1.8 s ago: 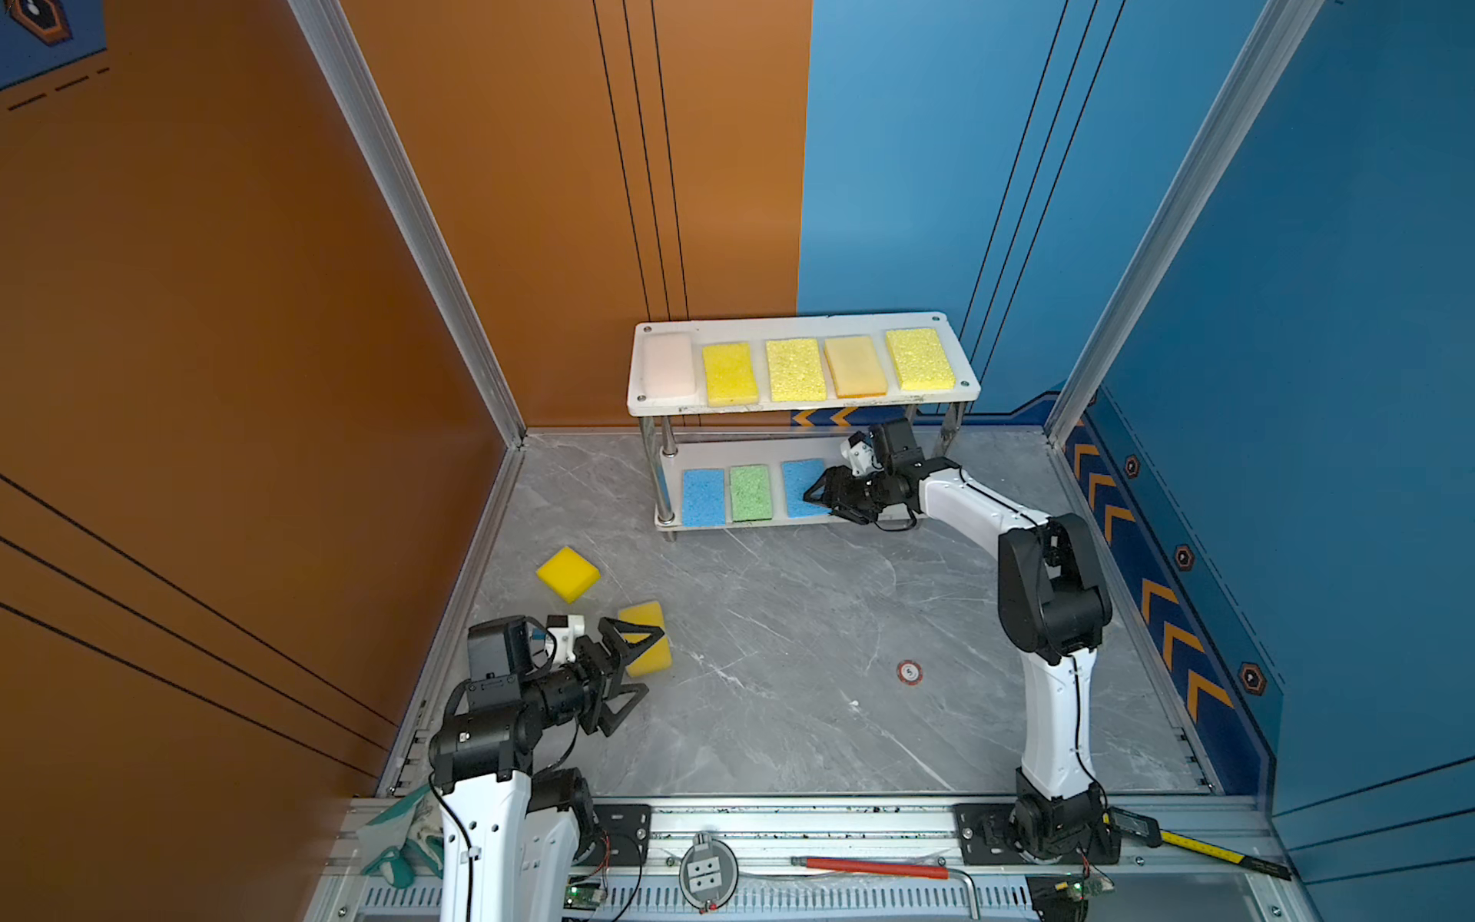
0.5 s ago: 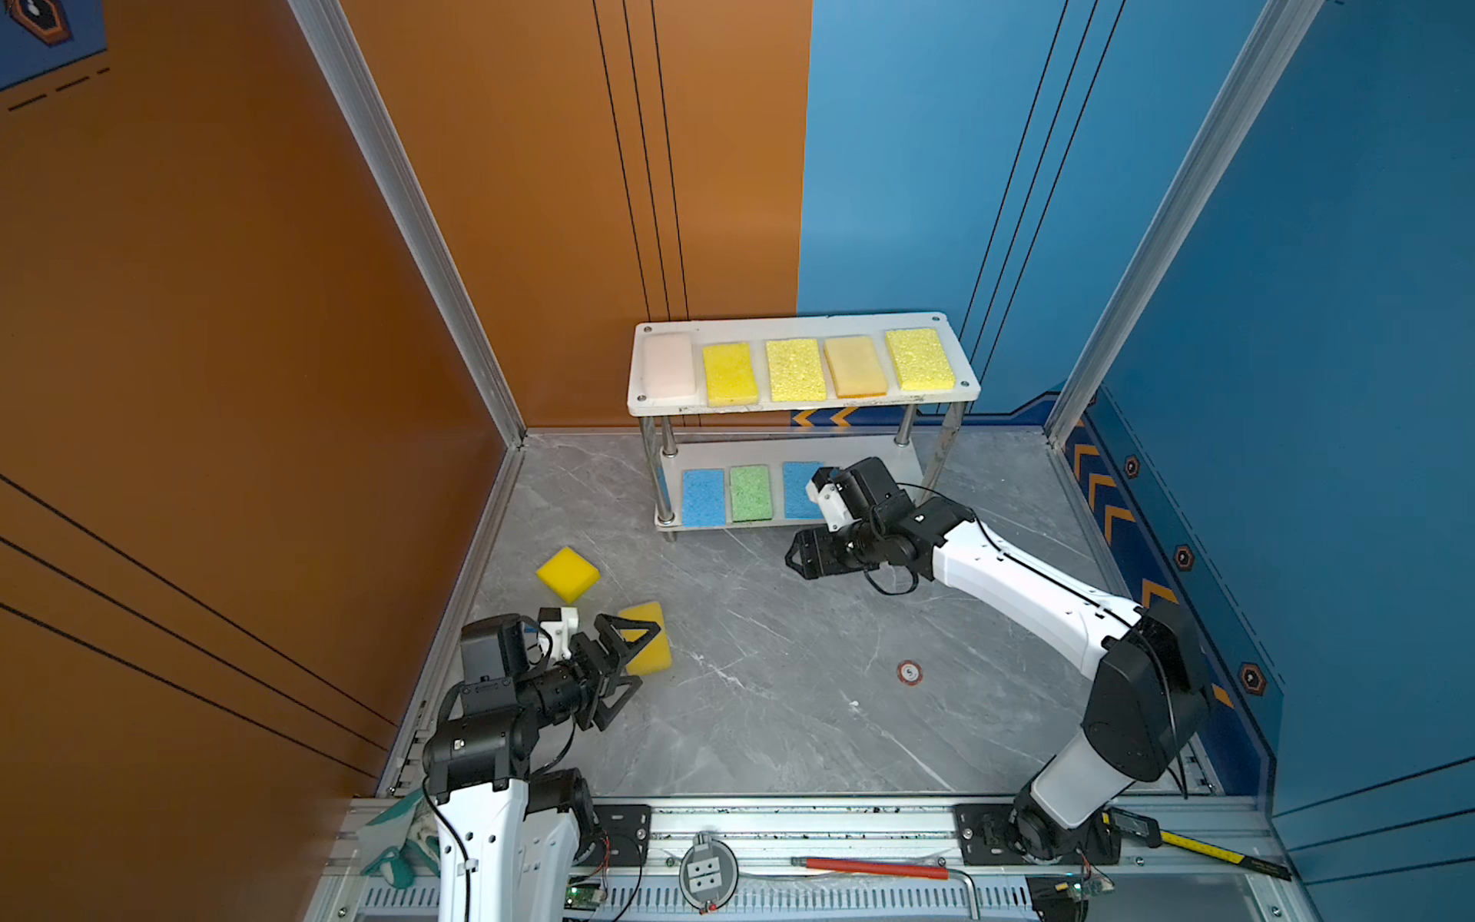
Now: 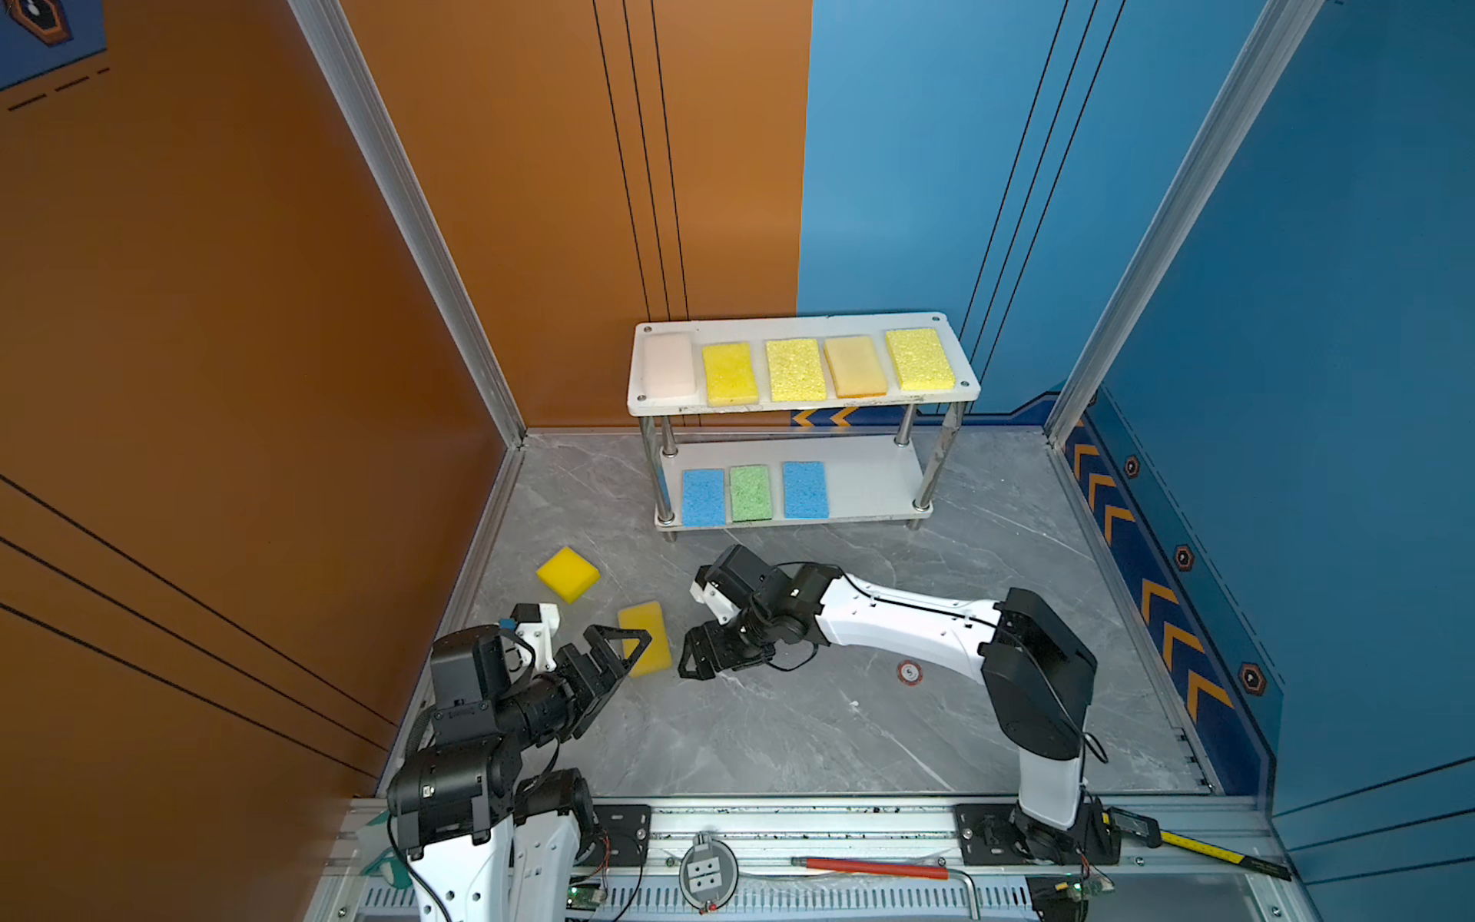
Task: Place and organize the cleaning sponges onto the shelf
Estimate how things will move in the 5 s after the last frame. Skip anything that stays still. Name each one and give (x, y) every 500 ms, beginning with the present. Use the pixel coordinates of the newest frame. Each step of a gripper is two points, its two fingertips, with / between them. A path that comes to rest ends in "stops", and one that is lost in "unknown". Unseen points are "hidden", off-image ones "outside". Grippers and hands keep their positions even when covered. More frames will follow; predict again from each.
golden yellow rectangular sponge: (645, 638) (645, 638) (645, 638) (645, 638) (643, 638) (645, 636) (672, 614) (772, 595) (769, 612) (743, 634) (717, 657)
robot's left gripper: (618, 679)/(648, 635) (615, 702)/(650, 659) (615, 705)/(651, 663) (615, 713)/(654, 672) (614, 715)/(654, 674) (615, 717)/(655, 677) (618, 723)/(657, 681) (641, 704)/(665, 655) (676, 669)/(699, 627) (687, 650)/(708, 614) (688, 639)/(699, 620)
robot's right gripper: (682, 672)/(721, 662) (648, 674)/(683, 667) (648, 666)/(679, 661) (649, 649)/(676, 647) (652, 648)/(667, 645) (658, 646)/(662, 645) (684, 622)/(687, 622) (795, 604)/(798, 604) (781, 625)/(784, 625) (750, 657)/(753, 657) (737, 664)/(740, 663)

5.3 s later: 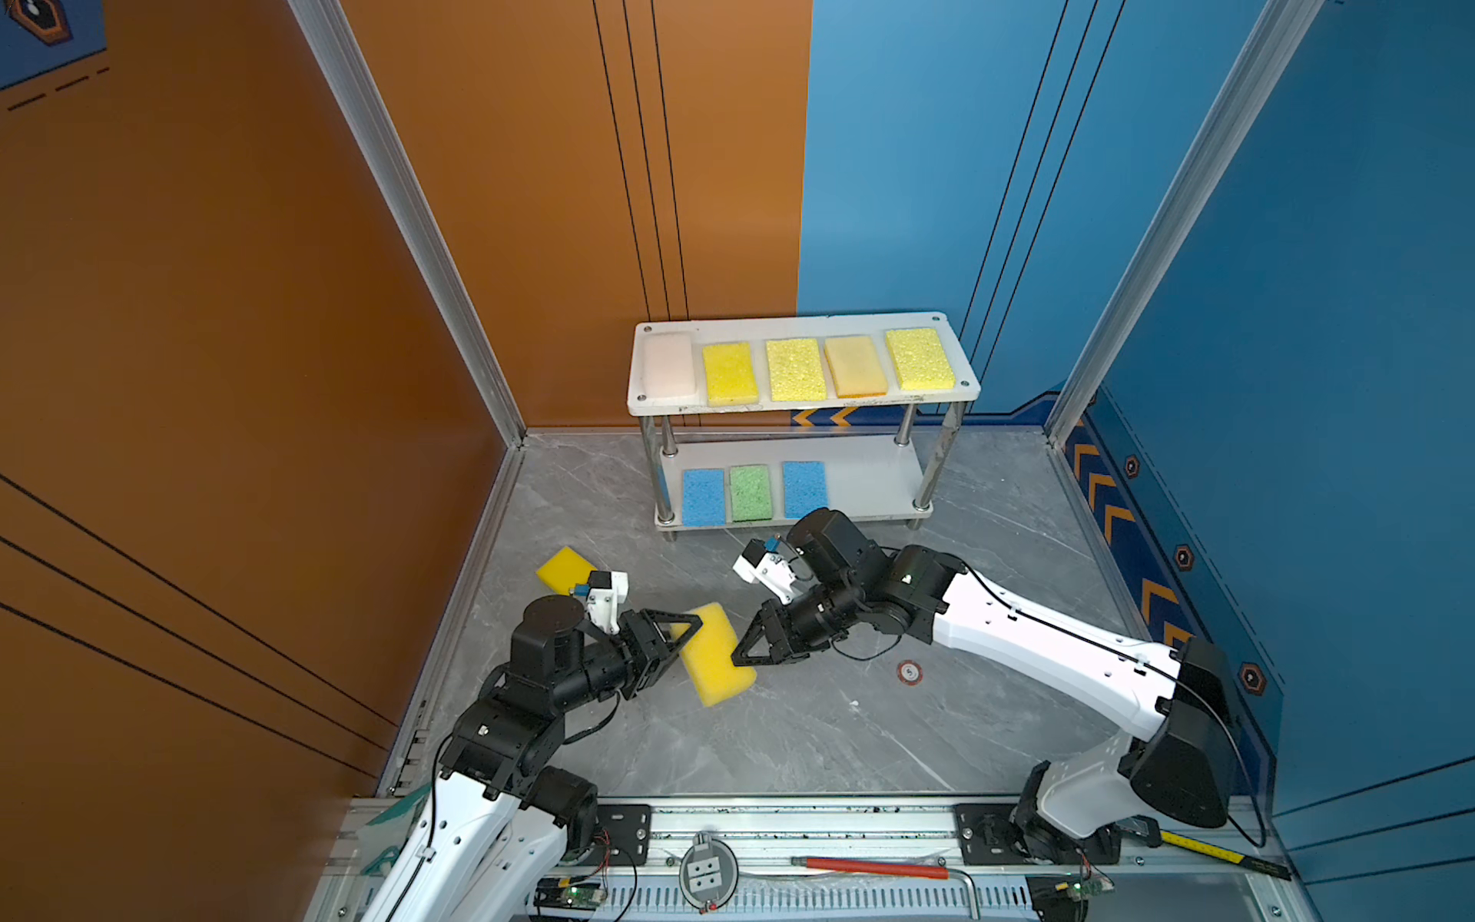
golden yellow rectangular sponge: (714, 655) (714, 647) (718, 612) (717, 602) (717, 602) (717, 602) (750, 578) (846, 530) (848, 509) (850, 498) (849, 494)
robot's left gripper: (693, 635)/(701, 621) (693, 627)/(698, 619) (696, 586)/(698, 578) (696, 579)/(698, 571) (695, 580)/(696, 572) (695, 580)/(696, 572) (690, 599)/(698, 560) (671, 622)/(685, 581) (651, 641)/(664, 596) stops
robot's right gripper: (734, 662)/(737, 662) (724, 648)/(748, 648) (747, 613)/(766, 629) (736, 604)/(748, 620) (735, 615)/(744, 628) (737, 620)/(742, 628) (766, 597)/(771, 604) (850, 548)/(858, 556) (850, 524)/(861, 529) (853, 511)/(864, 516) (853, 505)/(863, 510)

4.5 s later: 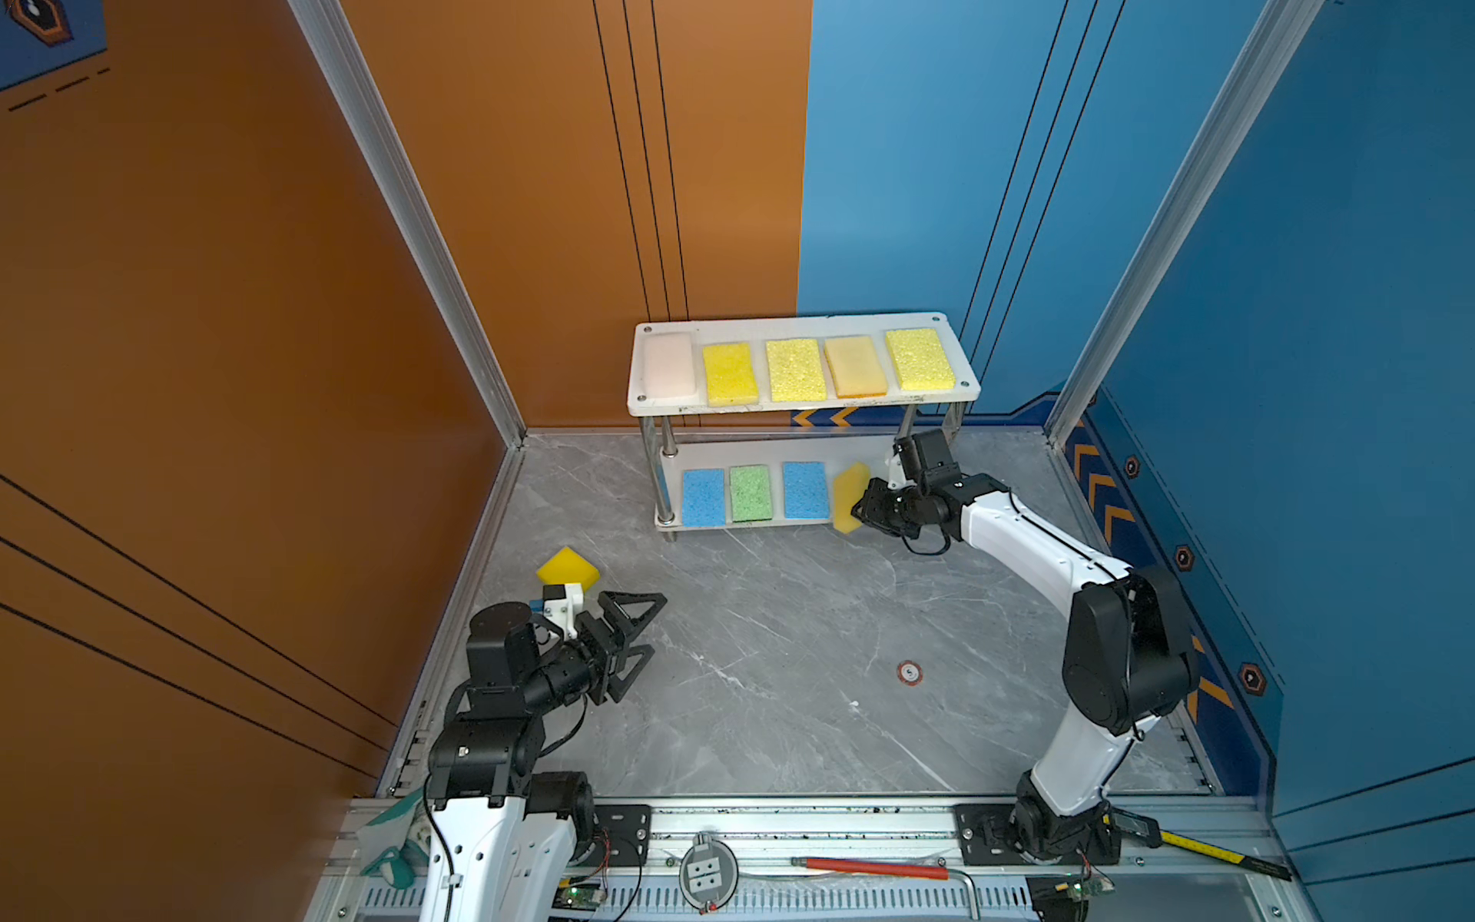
robot's right gripper: (853, 511)/(864, 516) (853, 505)/(863, 510) (845, 502)/(855, 507) (829, 500)/(839, 503) (830, 501)/(850, 508) (837, 510)/(864, 520) (855, 530)/(873, 537) (851, 542)/(860, 545) (844, 529)/(853, 533) stops

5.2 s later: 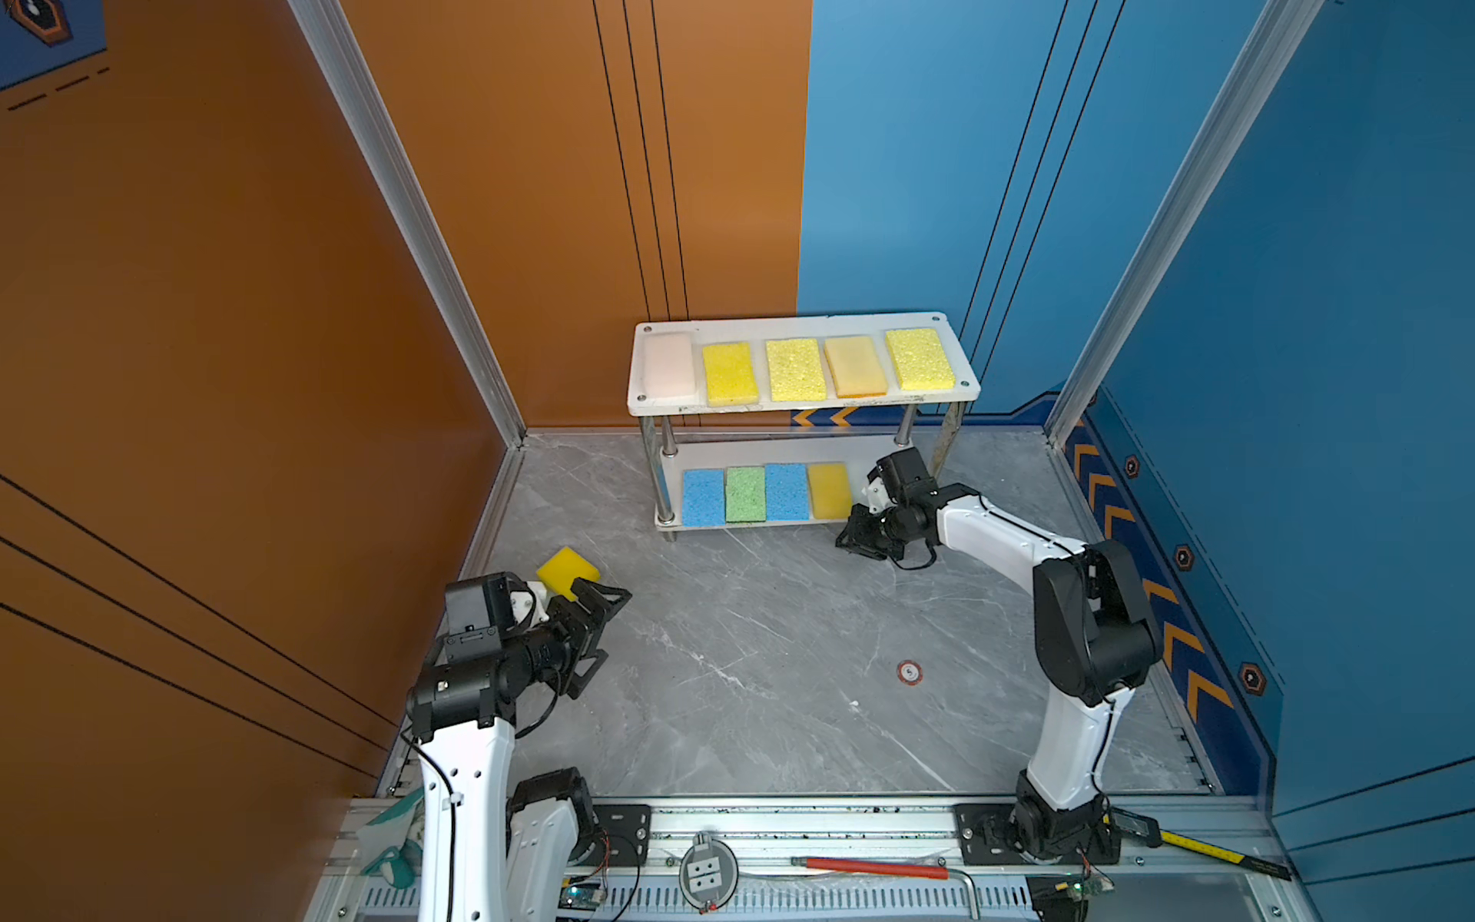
bright yellow square sponge: (567, 574) (567, 574) (567, 574) (567, 574) (567, 574) (569, 575) (589, 581) (637, 583) (685, 584) (723, 585) (719, 580)
robot's left gripper: (606, 651)/(629, 594) (557, 654)/(592, 596) (545, 628)/(568, 582) (543, 614)/(561, 576) (541, 603)/(554, 571) (550, 578)/(553, 572) (571, 587)/(572, 585) (646, 606)/(646, 605) (709, 597)/(710, 595) (710, 584)/(711, 583) (707, 582)/(708, 580)
robot's right gripper: (836, 543)/(846, 547) (831, 541)/(851, 549) (841, 556)/(861, 565) (848, 566)/(869, 575) (843, 550)/(864, 559) (839, 553)/(861, 562) (829, 553)/(851, 562) (834, 572)/(857, 587) (805, 579)/(830, 596) (744, 599)/(772, 609) (729, 593)/(753, 601)

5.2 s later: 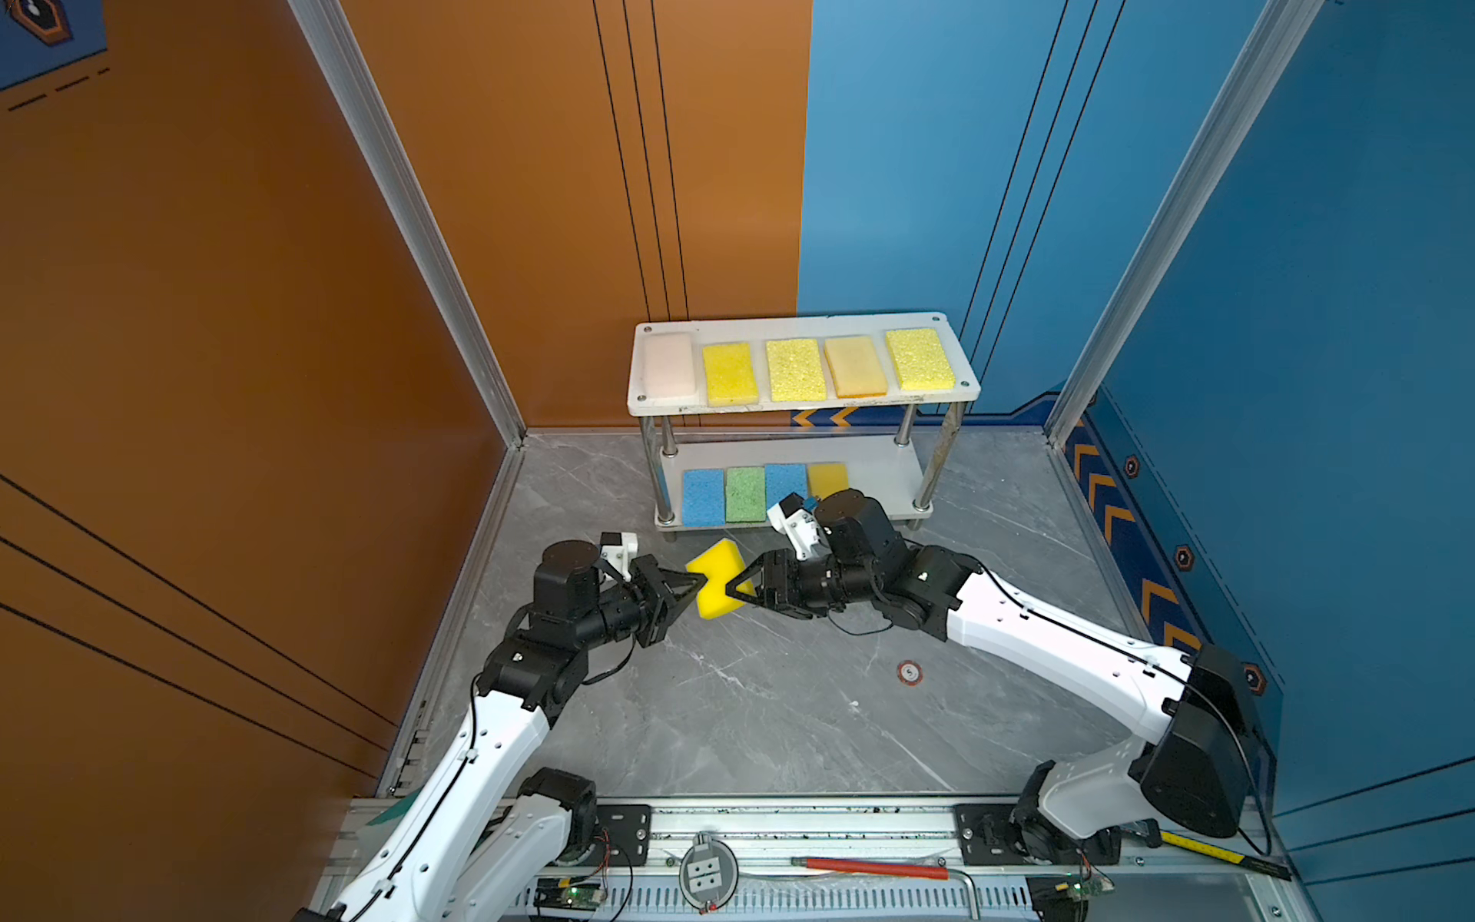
bright yellow square sponge: (717, 579) (714, 579) (716, 577) (717, 576) (701, 571) (688, 573) (675, 565) (659, 558) (656, 558) (680, 549) (780, 516)
robot's left gripper: (705, 580)/(705, 578) (703, 579)/(704, 578) (696, 583)/(698, 573) (678, 590)/(684, 554) (686, 583)/(689, 548) (691, 567)/(692, 552) (675, 546)/(675, 541) (658, 538)/(658, 533) (653, 538)/(653, 533) (648, 557)/(650, 534) (631, 592)/(638, 552)
robot's right gripper: (727, 591)/(748, 598) (719, 590)/(734, 595) (721, 589)/(730, 592) (726, 586)/(733, 589) (712, 574)/(716, 579) (697, 587)/(702, 594) (695, 569)/(706, 585) (683, 560)/(693, 576) (668, 569)/(675, 582) (672, 567)/(675, 574) (808, 510)/(811, 517)

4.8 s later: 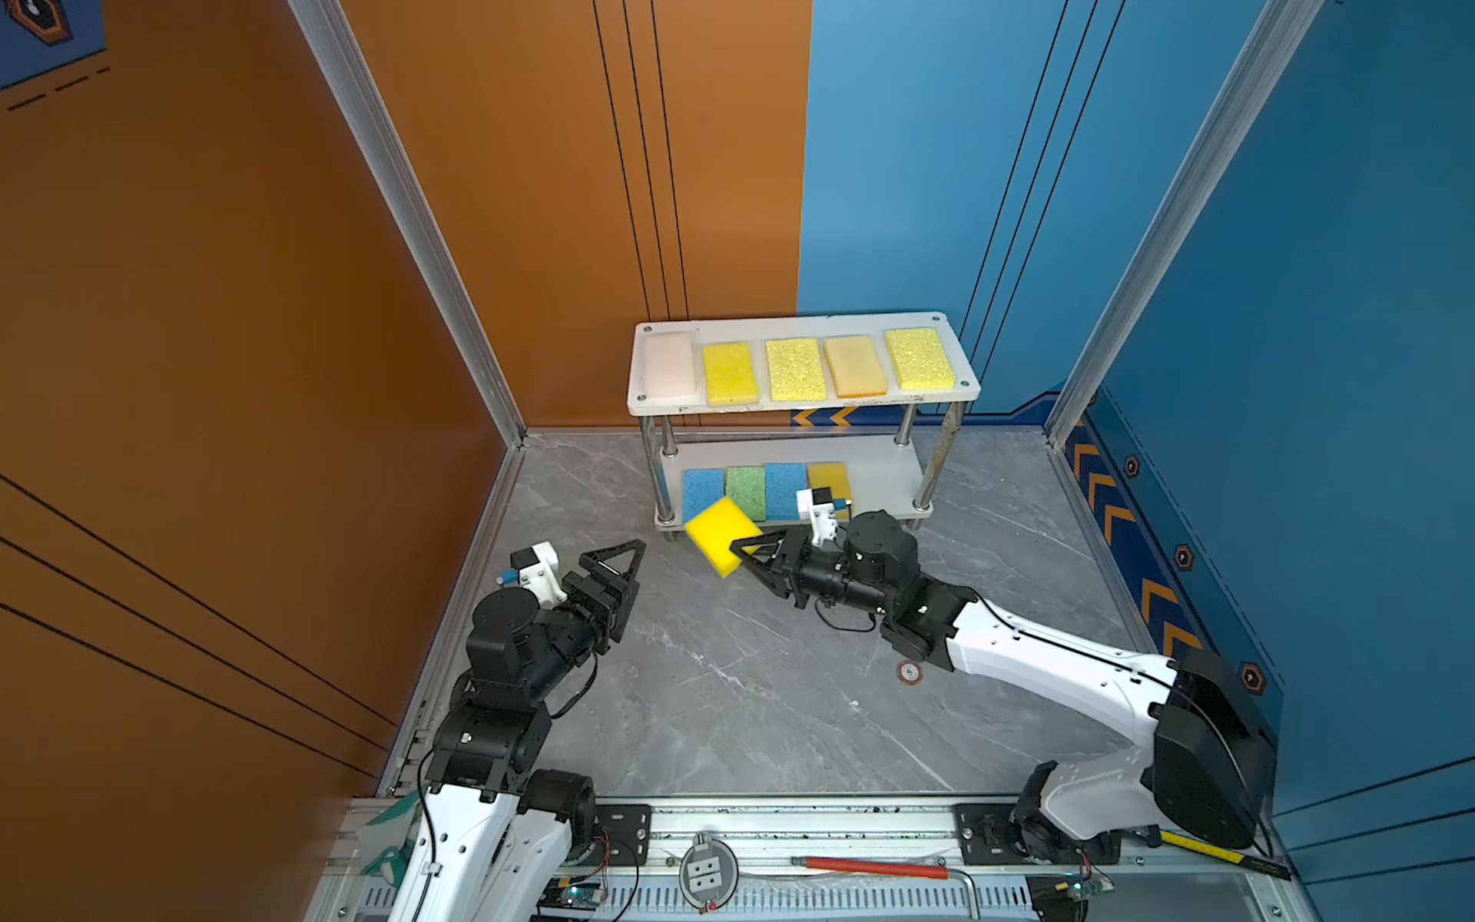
bright yellow square sponge: (724, 535) (892, 479) (876, 485) (873, 481) (875, 485) stops
robot's left gripper: (636, 581)/(643, 544) (631, 607)/(638, 564) (629, 617)/(634, 570) (623, 621)/(626, 571) (624, 625)/(625, 575) (624, 626)/(624, 576) (626, 635)/(626, 584) stops
robot's right gripper: (733, 546)/(736, 552) (891, 489)/(893, 498) (874, 486)/(877, 495) (873, 486)/(876, 495) (878, 472)/(884, 496) (880, 489)/(889, 516) (876, 494)/(887, 523) (877, 494)/(891, 527) (880, 491)/(889, 519) (889, 524)/(890, 525) (880, 524)/(880, 525)

